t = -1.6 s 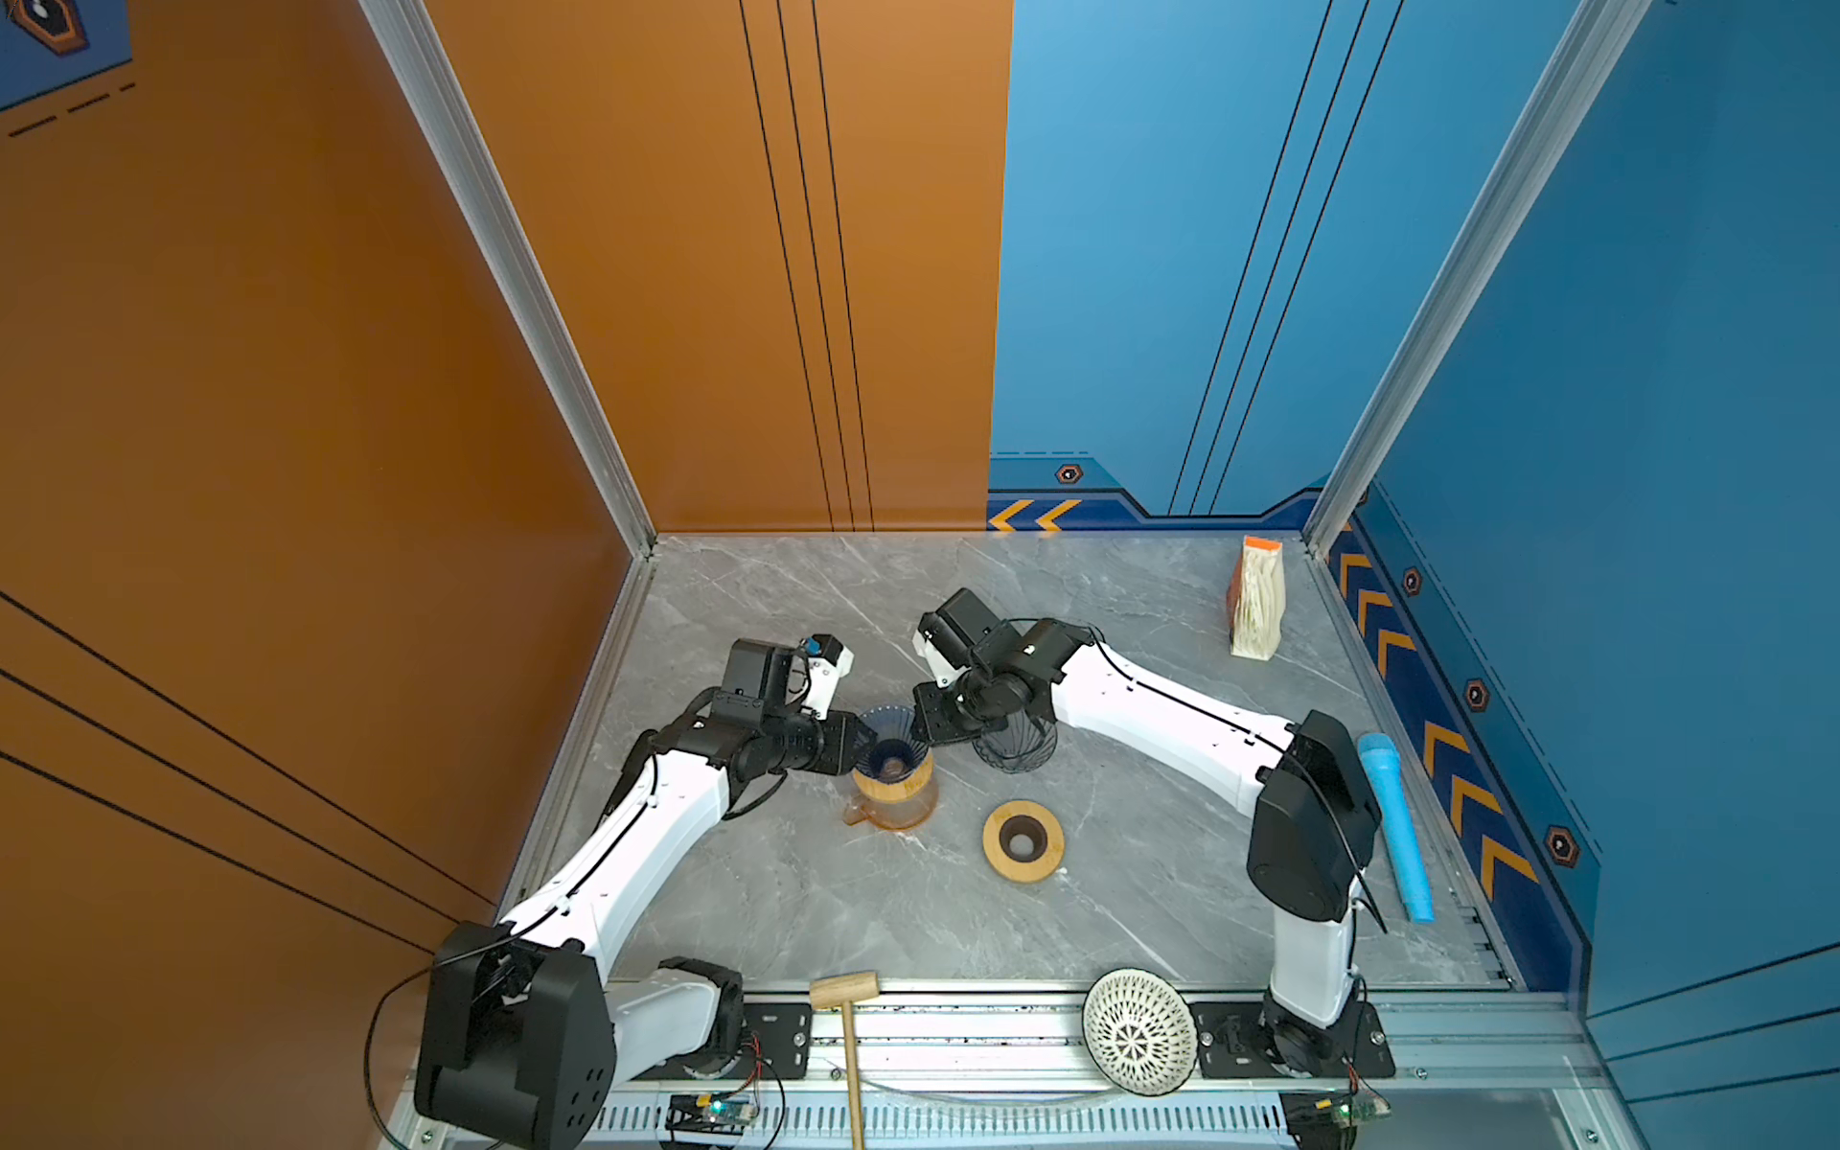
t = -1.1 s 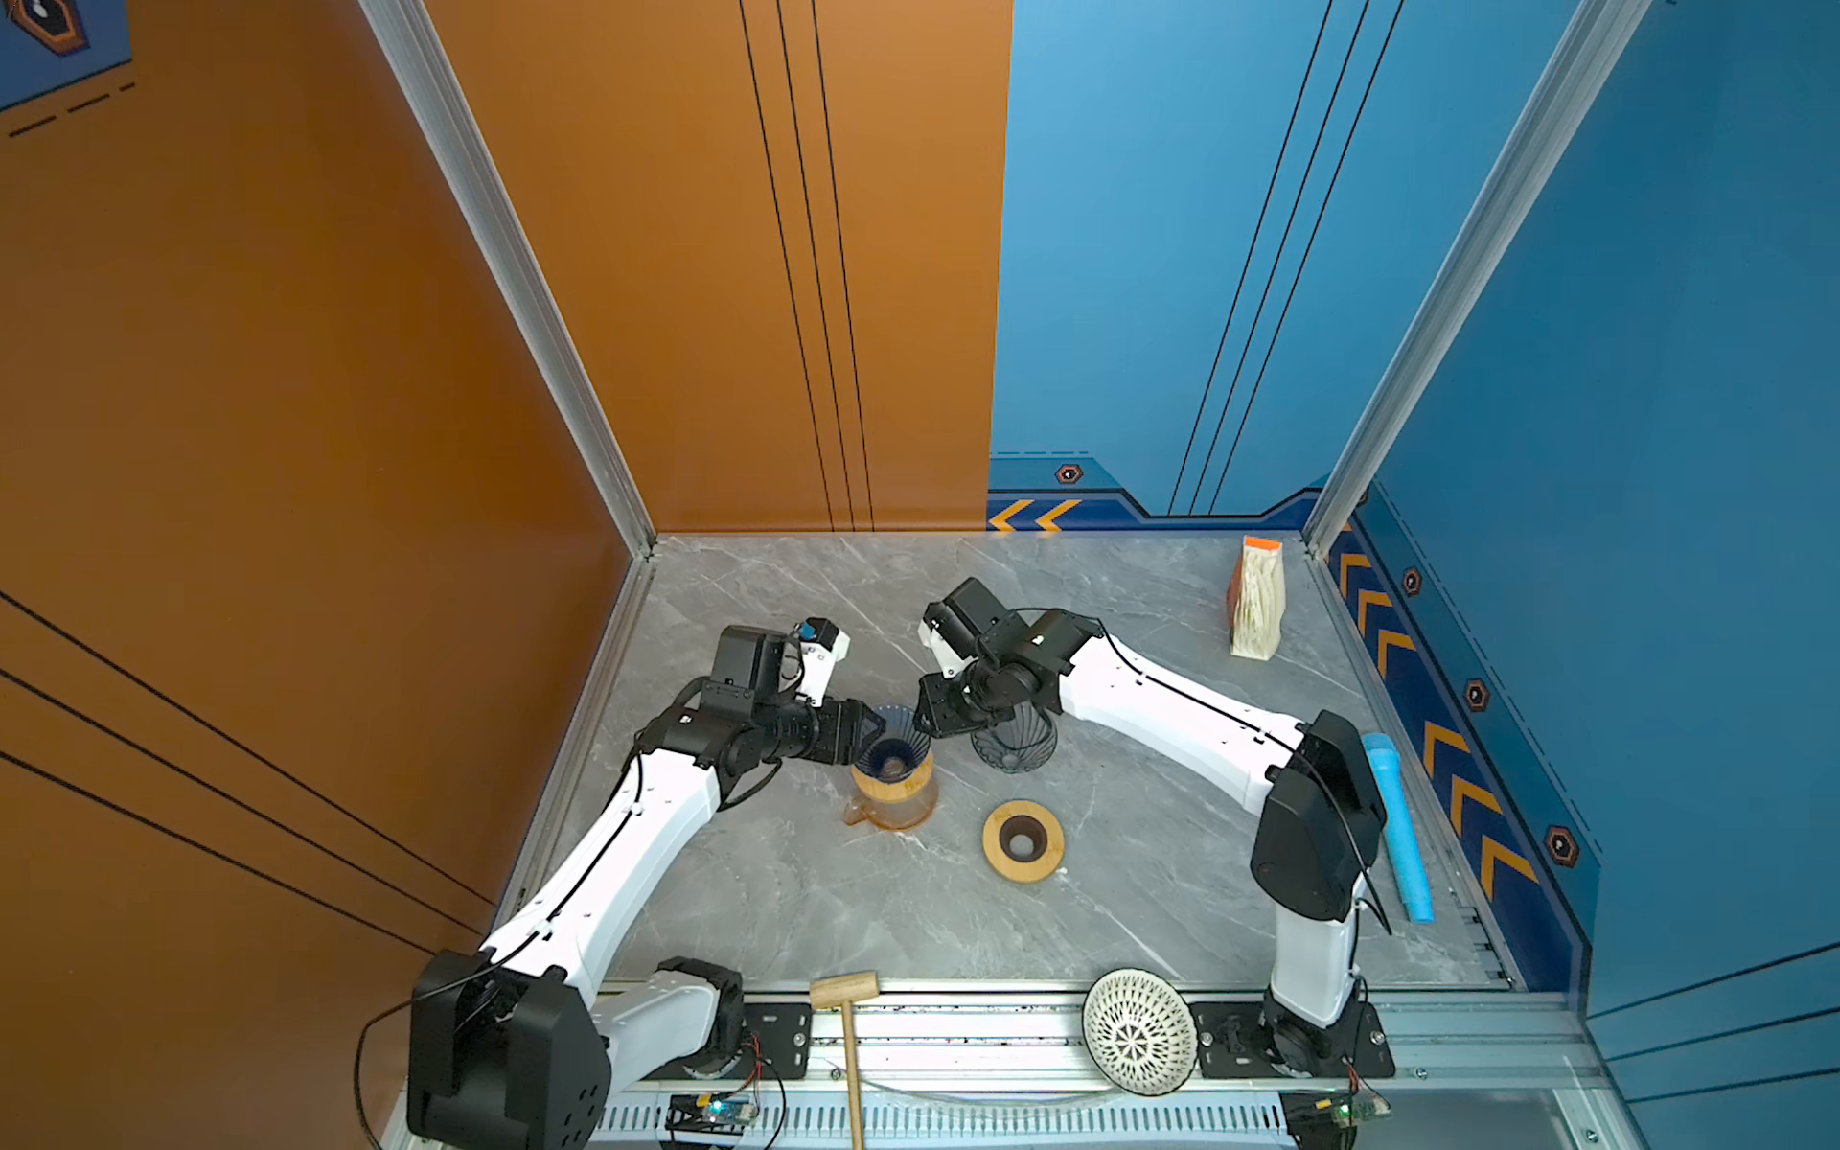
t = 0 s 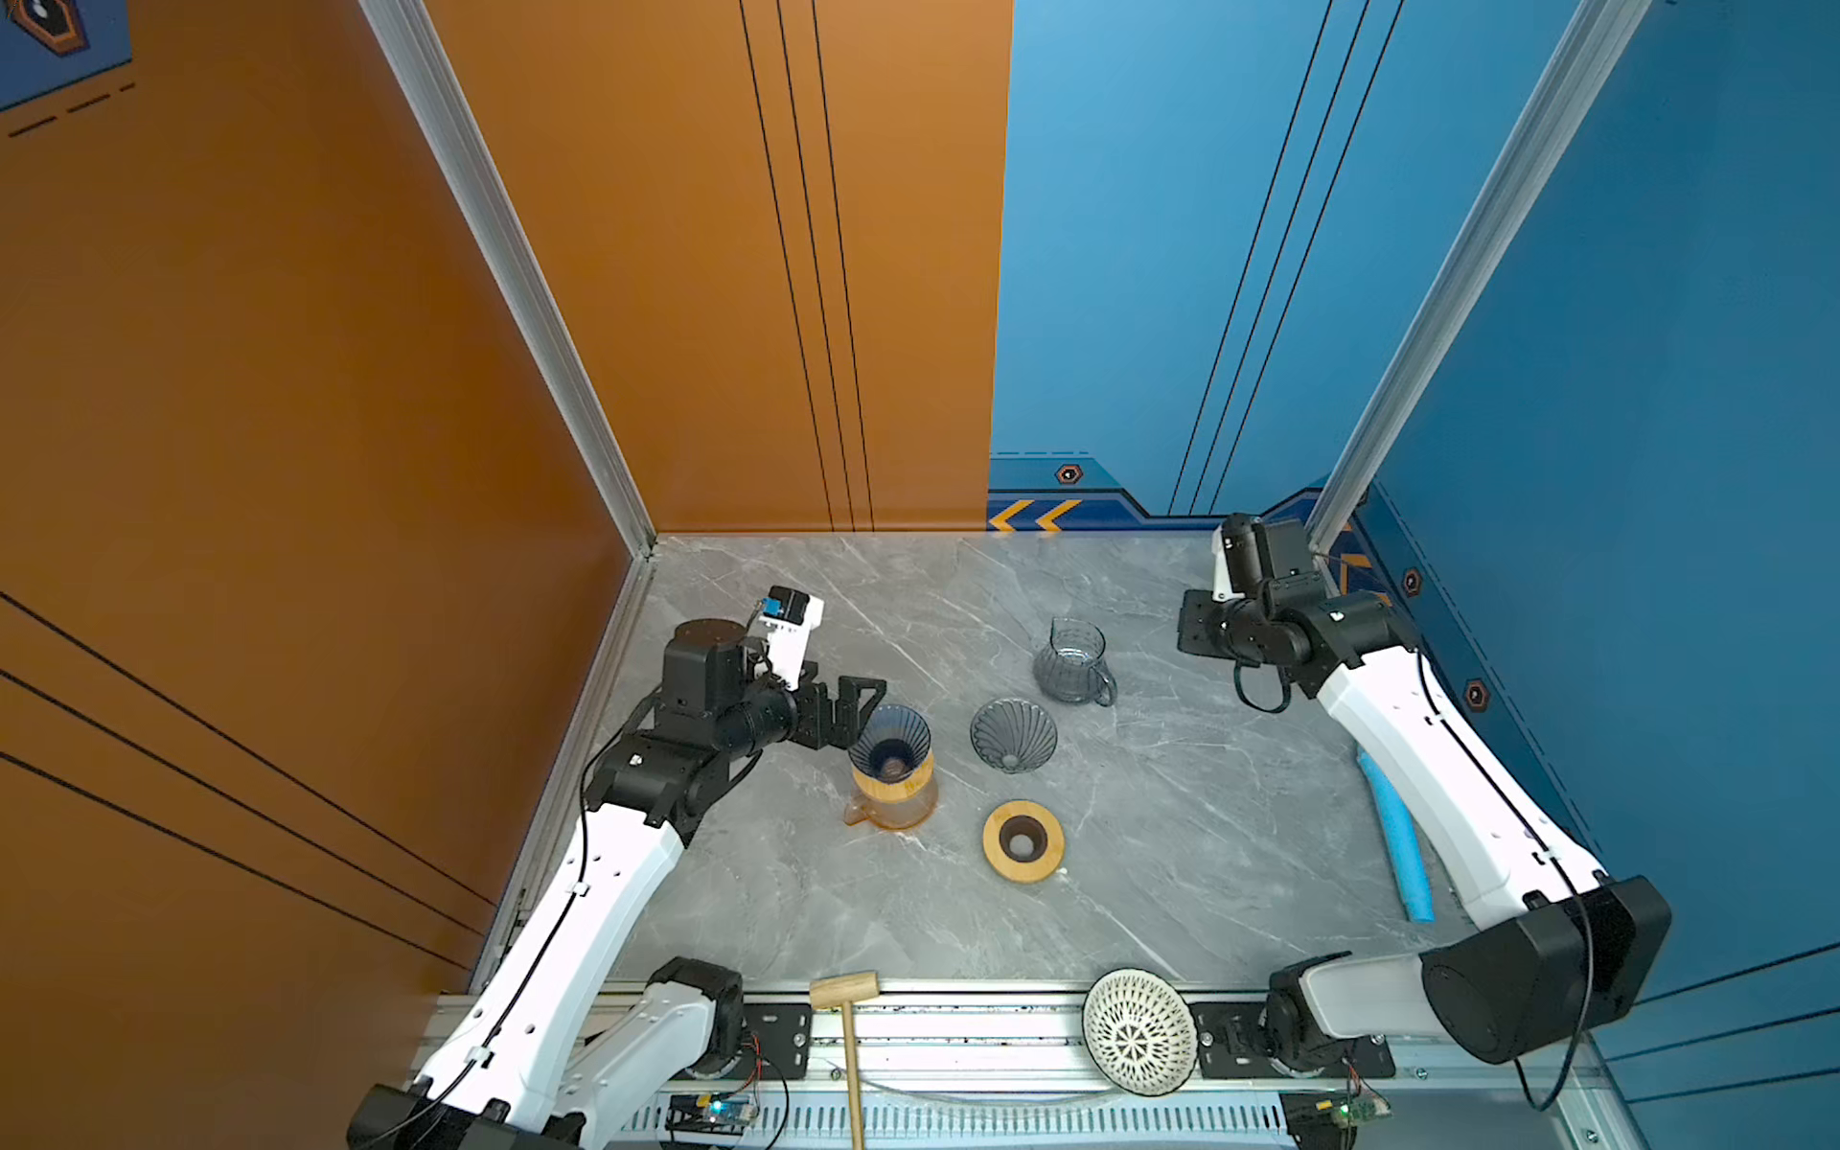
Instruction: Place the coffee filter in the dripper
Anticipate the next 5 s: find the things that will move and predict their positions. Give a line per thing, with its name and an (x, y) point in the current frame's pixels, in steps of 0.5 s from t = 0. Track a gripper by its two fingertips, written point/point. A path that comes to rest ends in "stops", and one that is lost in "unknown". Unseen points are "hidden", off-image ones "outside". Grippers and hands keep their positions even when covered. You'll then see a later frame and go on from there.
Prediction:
robot's right gripper: (1186, 621)/(1204, 624) (1273, 619)/(1285, 622) (1271, 627)/(1277, 629) (1281, 614)/(1290, 617) (1274, 617)/(1283, 621) (1276, 613)/(1284, 617) (1276, 619)/(1278, 619) stops

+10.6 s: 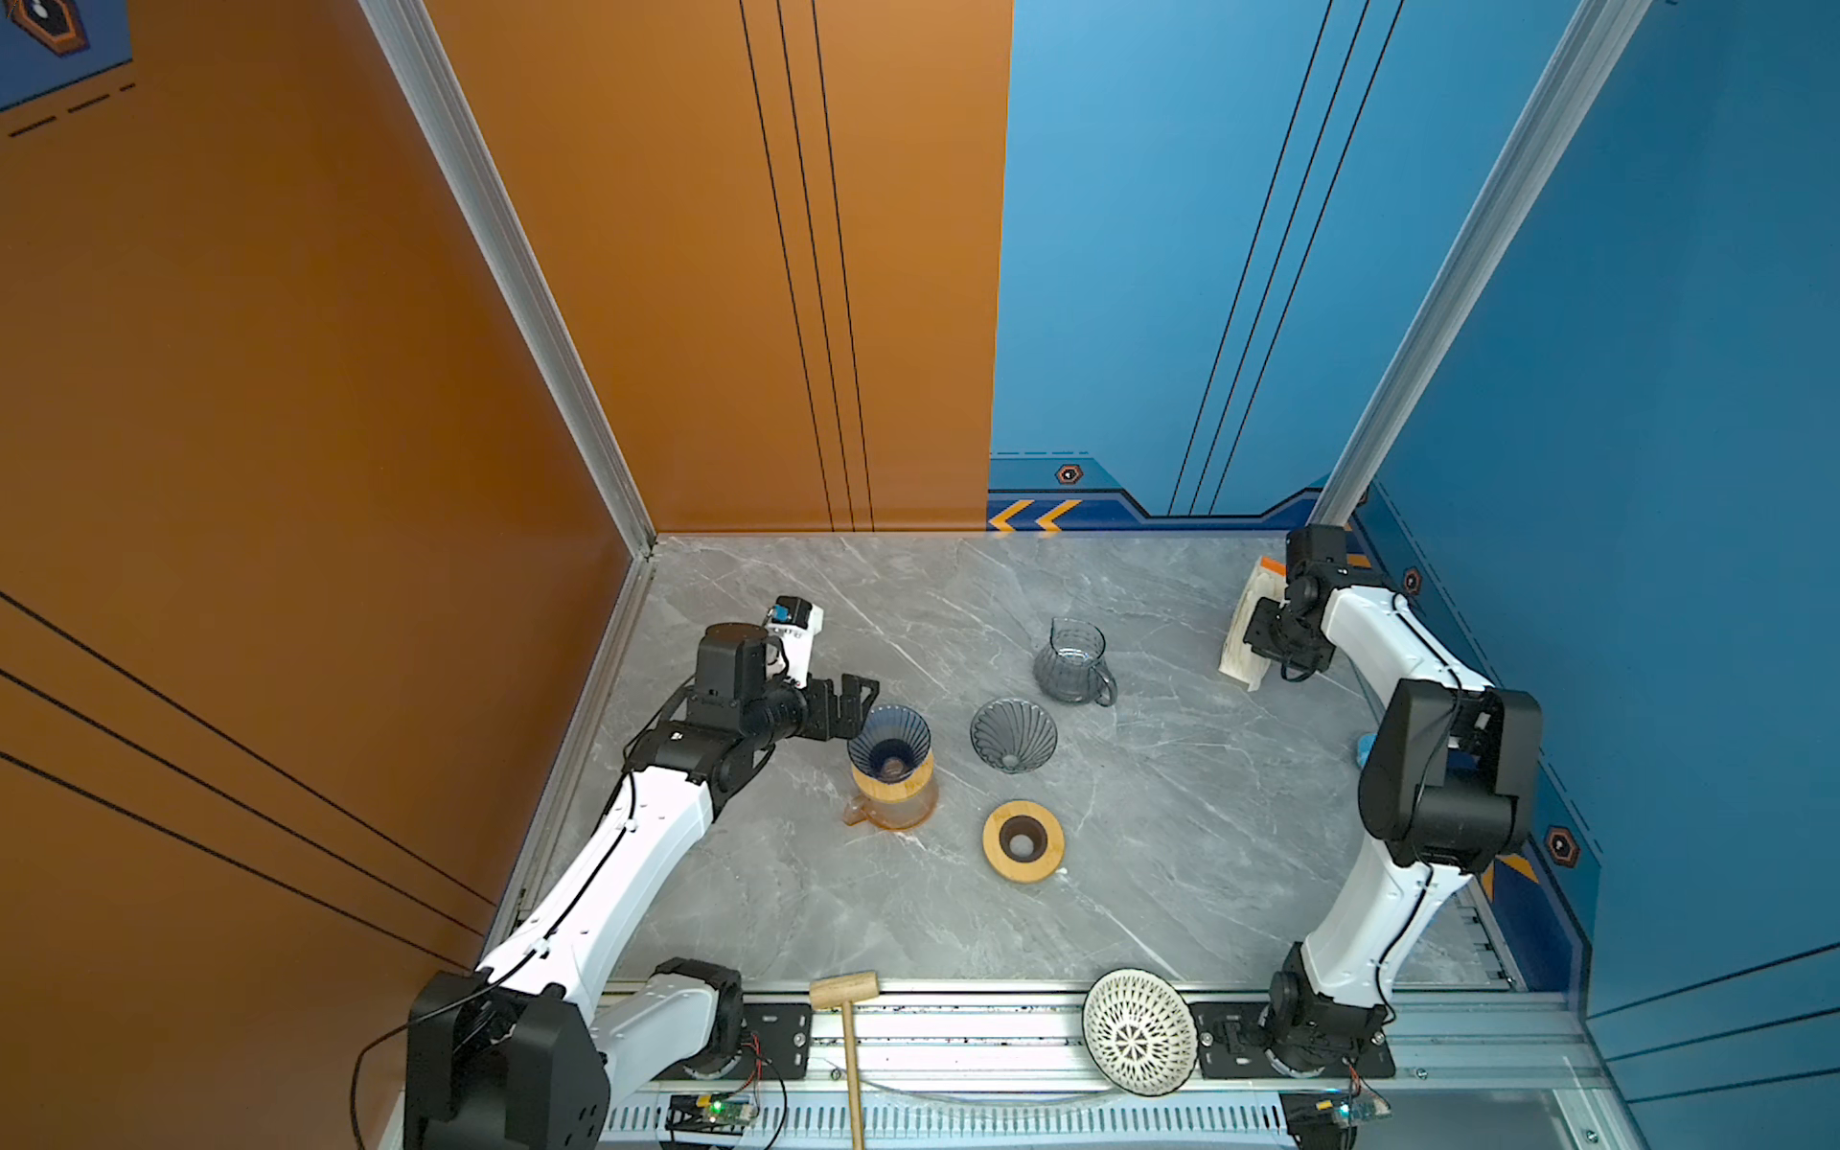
white paper coffee filter: hidden hidden hidden hidden hidden (1259, 657) (1255, 657) (1258, 655) (1259, 657) (1209, 645) (1101, 640)
robot's right gripper: (1264, 647)/(1282, 654) (1270, 650)/(1285, 655) (1274, 645)/(1278, 646) (1275, 646)/(1275, 646) (1276, 651)/(1277, 651) (1266, 661)/(1276, 665) (1265, 668)/(1266, 669) (1273, 655)/(1274, 656) (1274, 659)/(1274, 660) (1219, 647)/(1220, 647) (1112, 631)/(1113, 631)

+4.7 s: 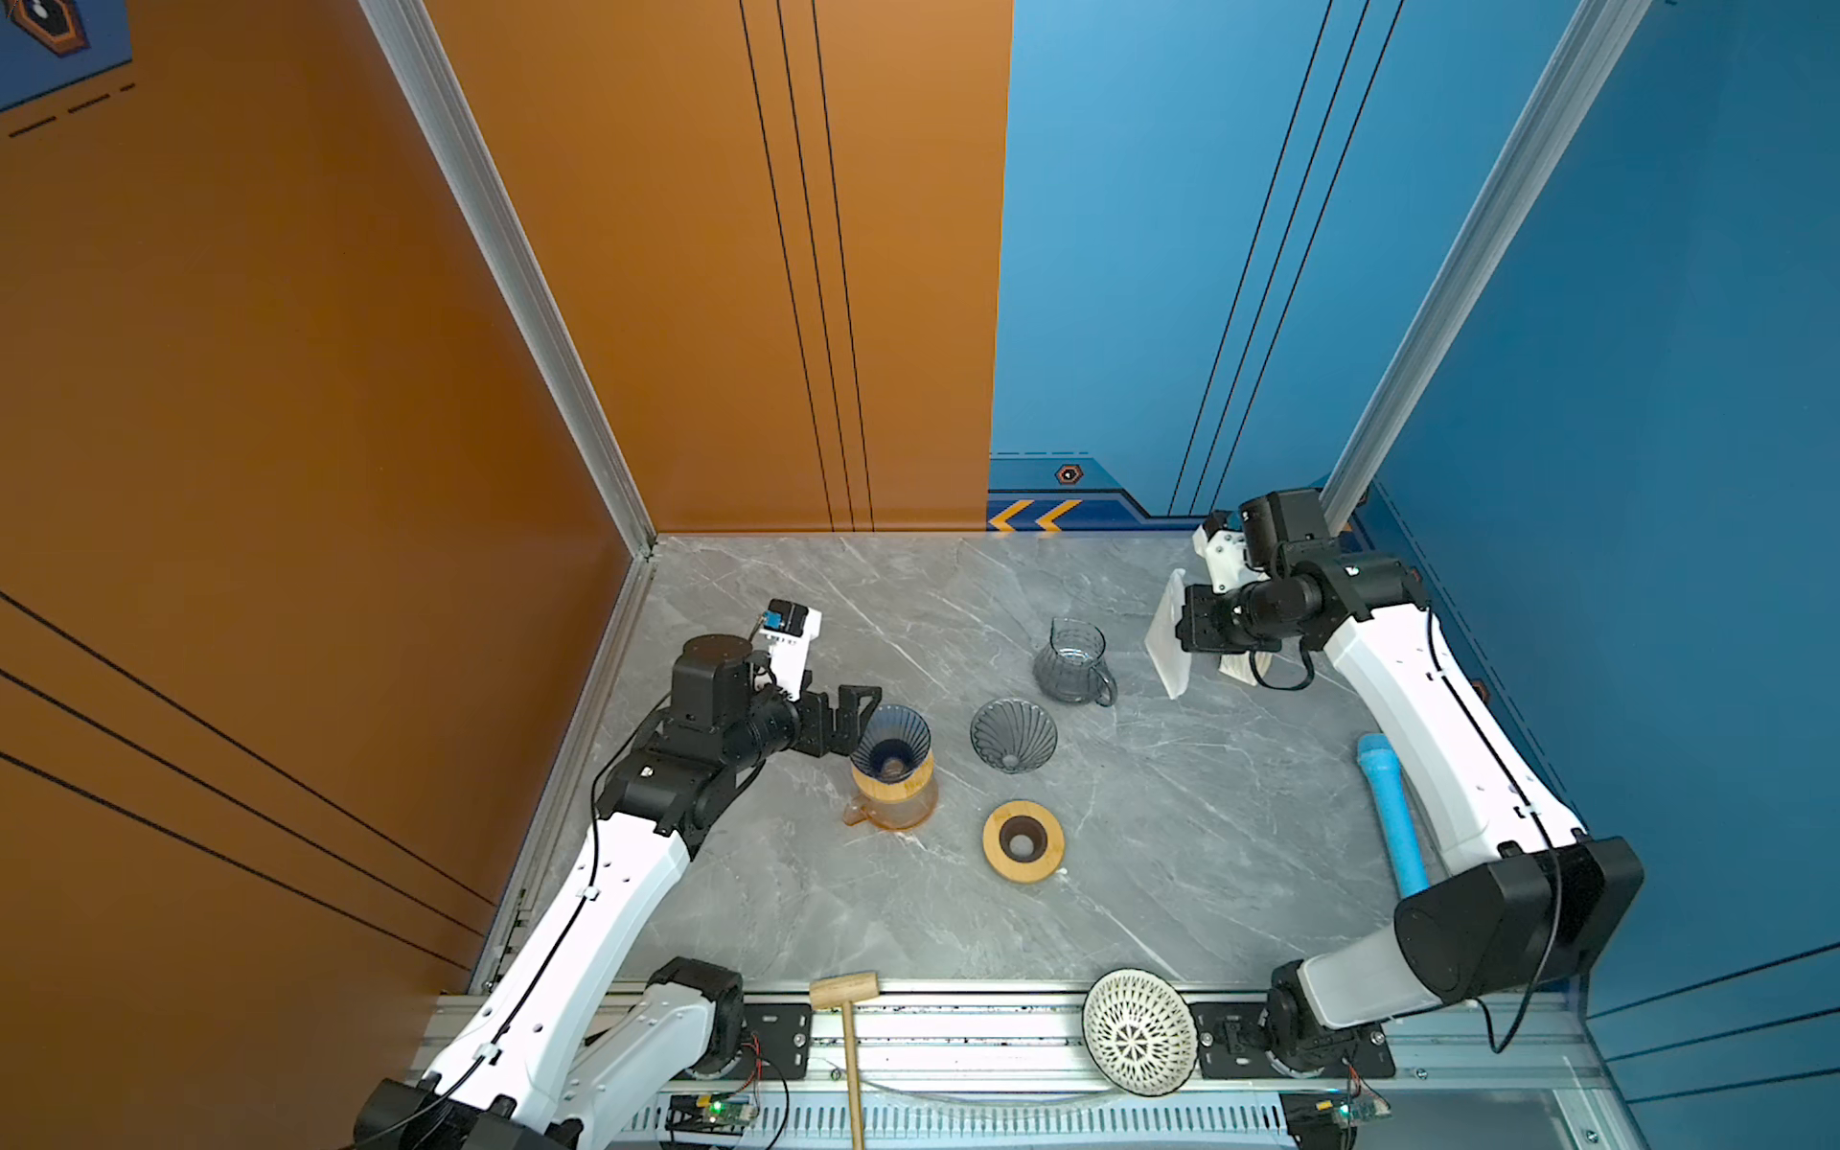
white paper coffee filter: (1167, 632) (1044, 647) (952, 676) (914, 704) (903, 716) (904, 721) (904, 725) (900, 726) stops
robot's left gripper: (815, 673)/(880, 691) (807, 673)/(874, 693) (803, 685)/(871, 703) (810, 688)/(878, 700) (835, 687)/(899, 696) (836, 697)/(902, 704) (825, 701)/(893, 710) (812, 718)/(881, 729) (804, 716)/(875, 728) (809, 702)/(880, 714) (812, 718)/(878, 727)
robot's right gripper: (1179, 631)/(1180, 631) (1055, 642)/(1055, 642) (962, 671)/(963, 671) (923, 696)/(924, 696) (910, 706)/(910, 706) (908, 710)/(909, 710) (908, 710)/(909, 710) (905, 716)/(906, 716) (904, 721)/(905, 721) (897, 739)/(898, 739) (894, 735)/(895, 735)

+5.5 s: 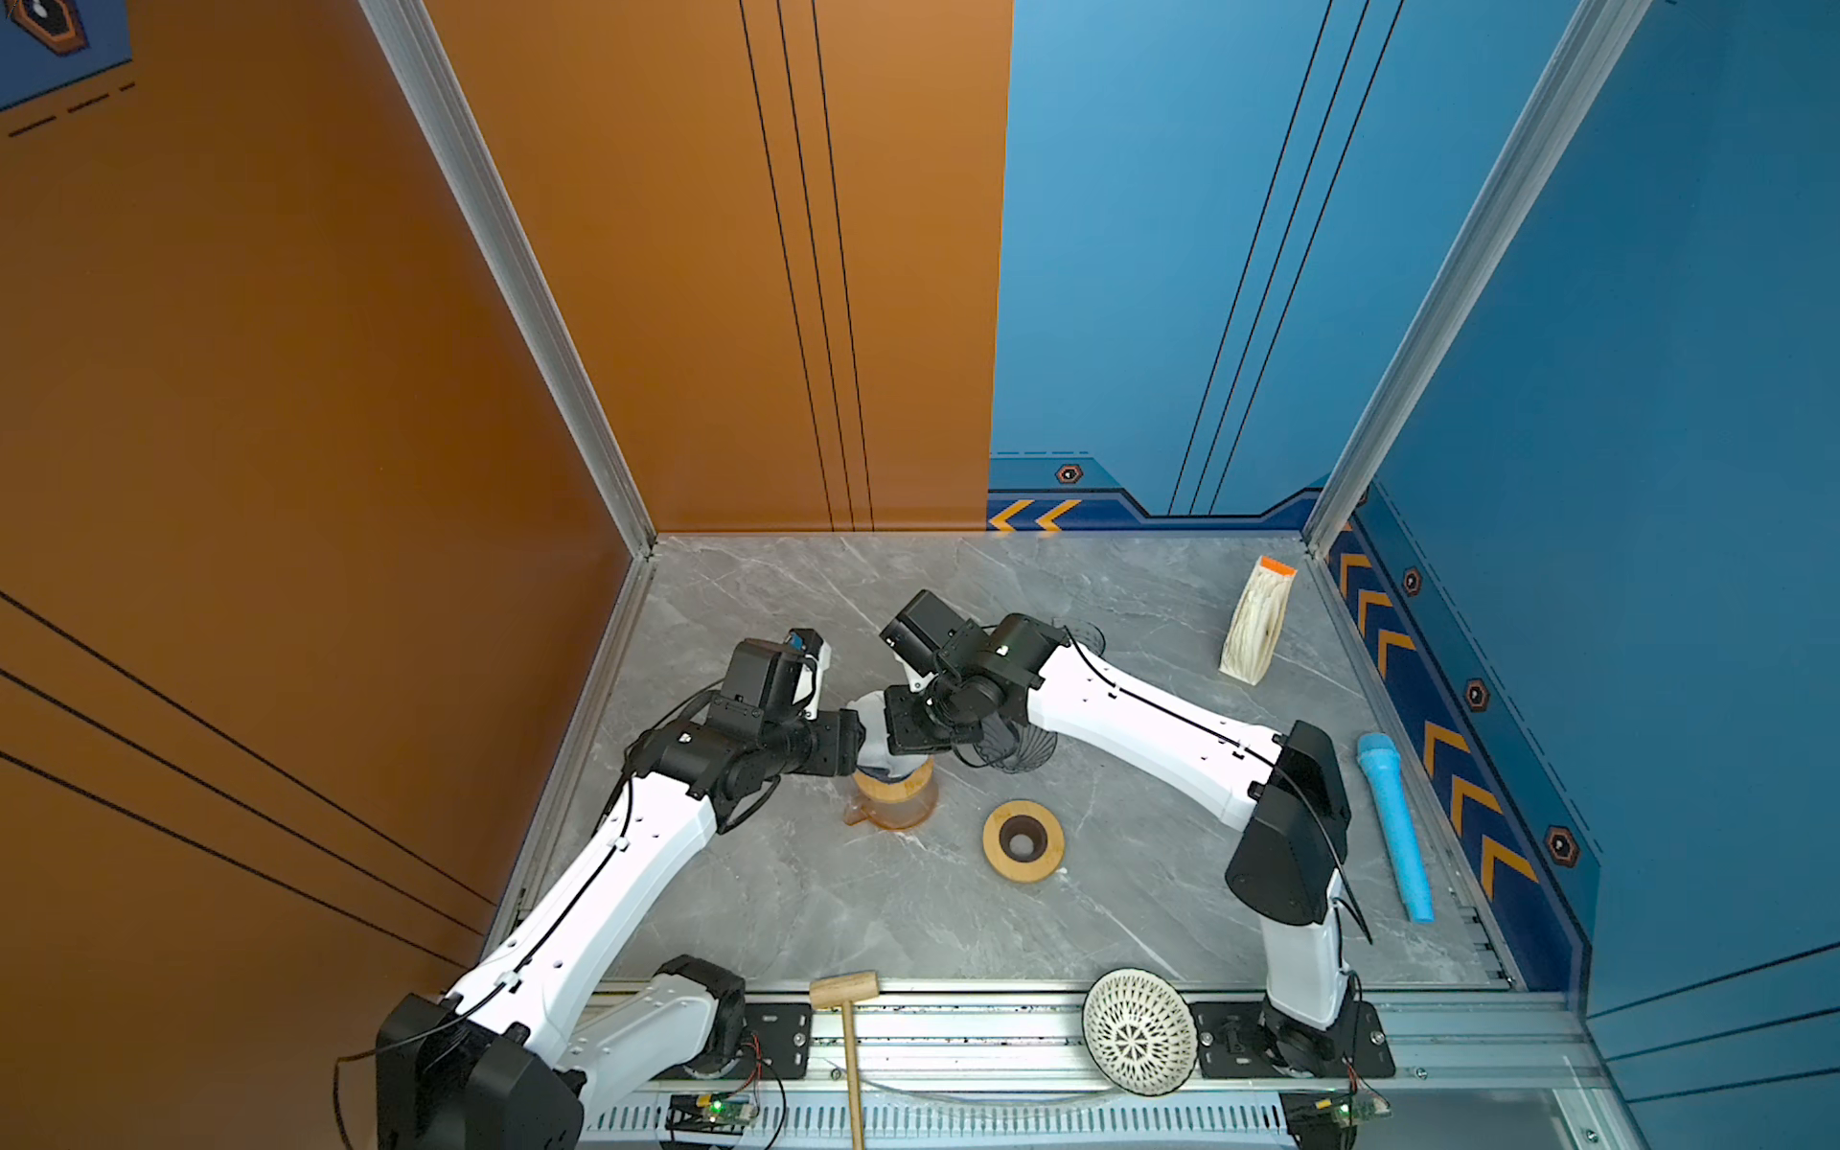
robot's right gripper: (898, 742)/(899, 742) (907, 731)/(907, 731) (919, 723)/(929, 721) (926, 722)/(938, 720) (925, 724)/(937, 722) (924, 727)/(936, 724) (917, 713)/(930, 710) (914, 714)/(933, 709) (912, 721)/(935, 714) (911, 737)/(934, 729) (907, 745)/(934, 735)

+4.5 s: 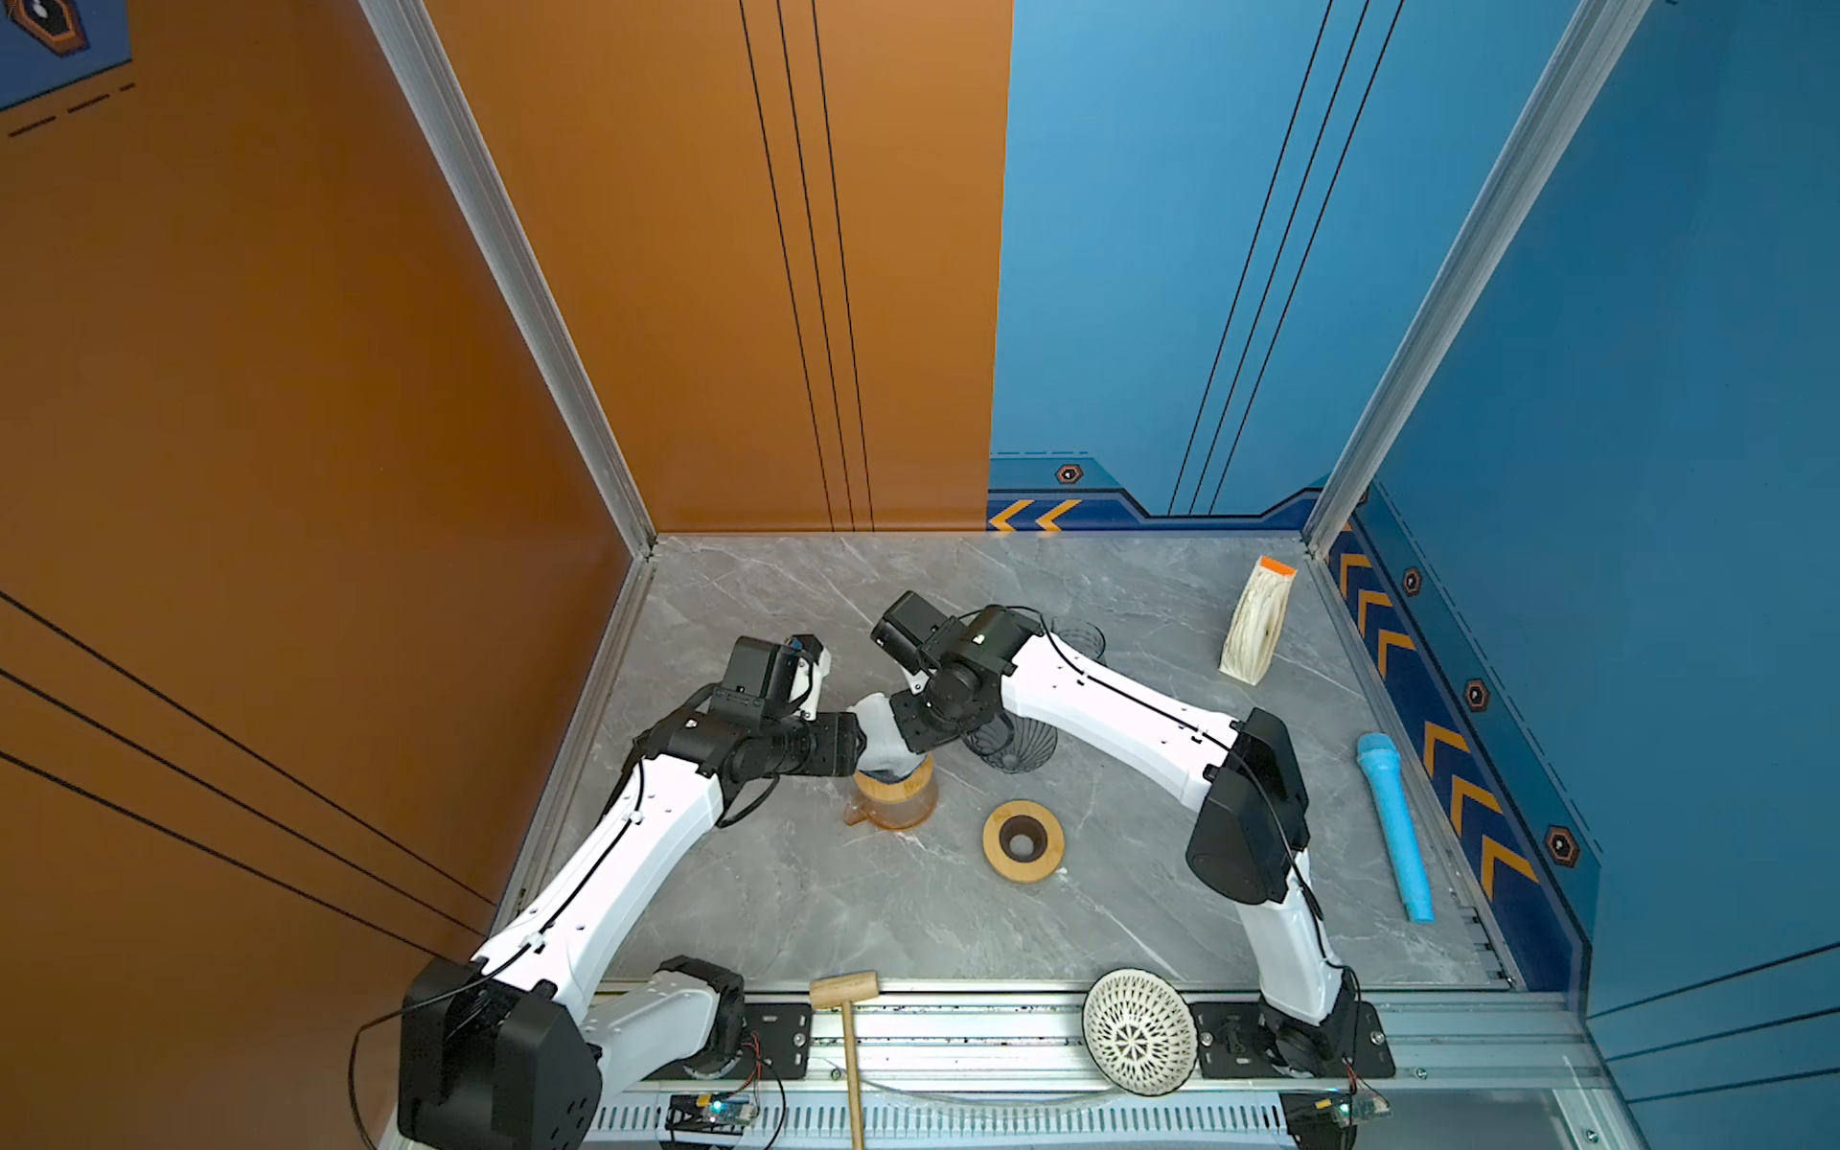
robot's left gripper: (817, 737)/(866, 738) (817, 737)/(864, 738) (820, 740)/(868, 740) (821, 739)/(869, 739) (819, 732)/(869, 733) (812, 709)/(870, 711) (802, 674)/(872, 684) (788, 670)/(858, 678) (761, 676)/(830, 673) stops
robot's right gripper: (911, 738)/(934, 729) (907, 745)/(934, 735) (914, 746)/(940, 735) (909, 744)/(936, 733) (906, 730)/(939, 717) (923, 693)/(958, 677) (1005, 652)/(1041, 637) (1130, 651)/(1169, 645) (1146, 664)/(1181, 661) (1117, 681)/(1146, 677) (1093, 679)/(1119, 673)

